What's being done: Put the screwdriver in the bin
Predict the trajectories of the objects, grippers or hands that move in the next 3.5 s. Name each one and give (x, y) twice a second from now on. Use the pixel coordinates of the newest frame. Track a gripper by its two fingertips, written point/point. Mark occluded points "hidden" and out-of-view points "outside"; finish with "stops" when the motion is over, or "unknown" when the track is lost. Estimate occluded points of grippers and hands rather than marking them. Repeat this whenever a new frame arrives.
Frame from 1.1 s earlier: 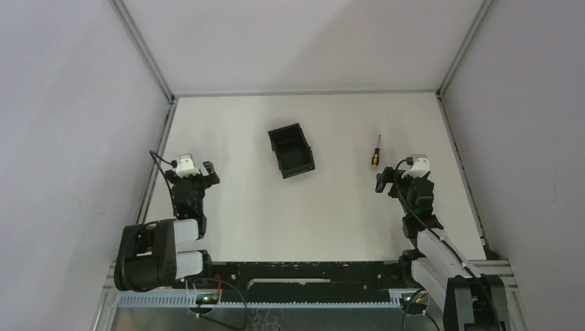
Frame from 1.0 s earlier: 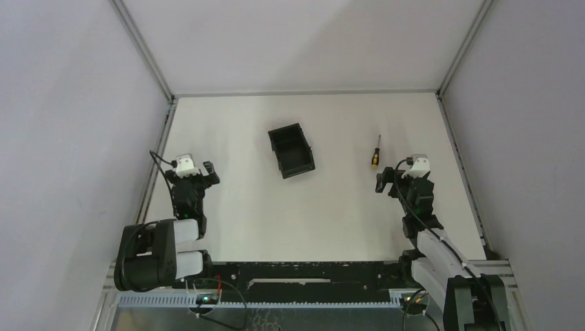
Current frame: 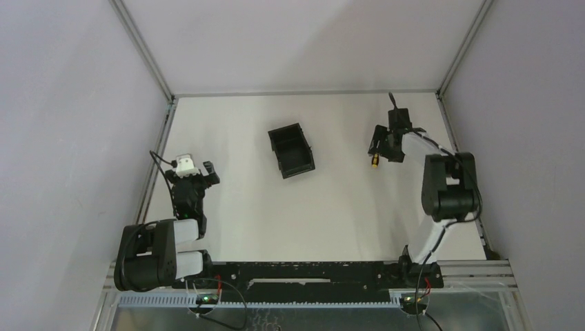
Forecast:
black and yellow screwdriver: (377, 152) (368, 149) (323, 137) (294, 143) (293, 148) (294, 150) (291, 155) (291, 155)
right gripper: (370, 154)/(384, 157) (365, 152)/(371, 154) (323, 145)/(330, 143) (296, 151)/(302, 148) (294, 154)/(301, 150) (294, 154)/(301, 150) (290, 152)/(302, 147) (287, 148)/(300, 144)

